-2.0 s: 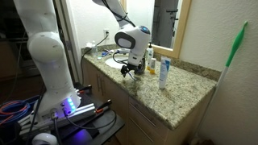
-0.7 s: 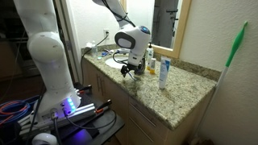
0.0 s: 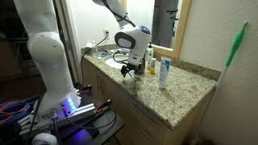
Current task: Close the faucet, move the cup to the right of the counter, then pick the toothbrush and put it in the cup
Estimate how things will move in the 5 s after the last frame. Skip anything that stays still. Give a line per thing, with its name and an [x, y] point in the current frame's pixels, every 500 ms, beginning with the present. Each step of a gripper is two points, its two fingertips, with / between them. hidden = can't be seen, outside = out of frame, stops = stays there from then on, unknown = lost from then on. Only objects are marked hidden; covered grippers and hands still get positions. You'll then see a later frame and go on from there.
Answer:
blue and white toothbrush: [130, 74] [130, 74] [130, 74] [130, 74] [130, 74] [129, 75] [136, 80] [136, 87] [133, 96] [130, 104] [129, 106]
gripper: [124, 77]/[134, 74] [124, 77]/[134, 74] [124, 77]/[134, 74] [125, 77]/[134, 74] [125, 76]/[131, 75] [128, 75]/[129, 75] [133, 78]/[134, 78] [146, 93]/[148, 93] [150, 96]/[152, 96] [137, 103]/[139, 103] [127, 107]/[129, 107]

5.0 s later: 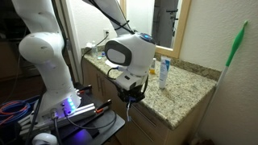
blue and white toothbrush: [129, 106] [129, 106] [129, 106] [129, 106] [136, 116] [144, 117] [150, 104] [157, 76] [162, 37] [157, 27] [148, 24]
gripper: [127, 107]/[129, 107] [128, 107]/[129, 107] [128, 107]/[129, 107] [128, 107]/[129, 107] [138, 118]/[140, 118] [142, 123]/[145, 122] [152, 100]/[154, 99] [157, 80]/[159, 79] [160, 33]/[161, 31] [154, 24]/[155, 23] [150, 22]/[150, 21]

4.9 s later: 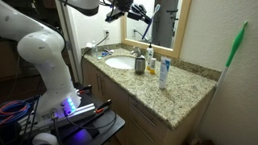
blue and white toothbrush: [150, 22] [142, 29] [143, 34] [144, 40] [145, 46] [143, 50] [144, 56] [145, 65] [147, 73] stops
gripper: [149, 22]/[150, 21] [142, 27]/[143, 27] [140, 36]/[140, 35] [142, 40]/[143, 39] [145, 43]/[145, 43] [143, 49]/[143, 48] [144, 53]/[145, 53] [141, 55]/[144, 53] [138, 47]/[142, 41] [135, 56]/[142, 47] [139, 57]/[147, 48]

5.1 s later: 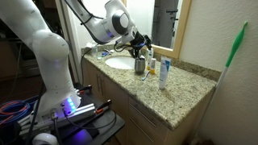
small yellow bottle with white cap: [153, 66] [153, 66] [153, 66] [153, 66] [153, 66] [153, 66] [153, 66] [153, 66] [153, 66] [154, 66] [161, 73]
gripper: [140, 59]/[149, 50] [138, 65]/[147, 56] [131, 63]/[140, 56] [132, 65]/[143, 60] [136, 66]/[148, 62] [135, 70]/[146, 71] [137, 70]/[149, 73] [139, 73]/[150, 76] [139, 74]/[149, 77] [144, 76]/[148, 77] [146, 77]/[147, 77]

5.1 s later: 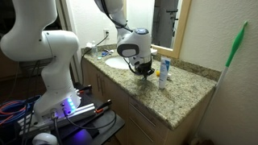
blue and white toothbrush: [146, 75] [150, 74] [152, 73] [151, 72] [150, 68] [149, 60] [144, 54] [137, 46] [138, 49] [139, 52] [140, 54]
gripper: [145, 77]/[146, 77] [149, 77]/[150, 77] [155, 75]/[156, 75] [152, 73]/[152, 73] [151, 68]/[152, 68] [149, 61]/[150, 61] [142, 53]/[143, 53] [136, 47]/[137, 47] [137, 49]/[138, 49] [138, 51]/[139, 51] [141, 54]/[142, 54]

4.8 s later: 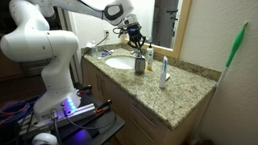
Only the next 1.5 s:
gripper: [140, 53]/[141, 52] [142, 56]/[143, 55] [140, 57]/[144, 56] [136, 52]/[146, 50]

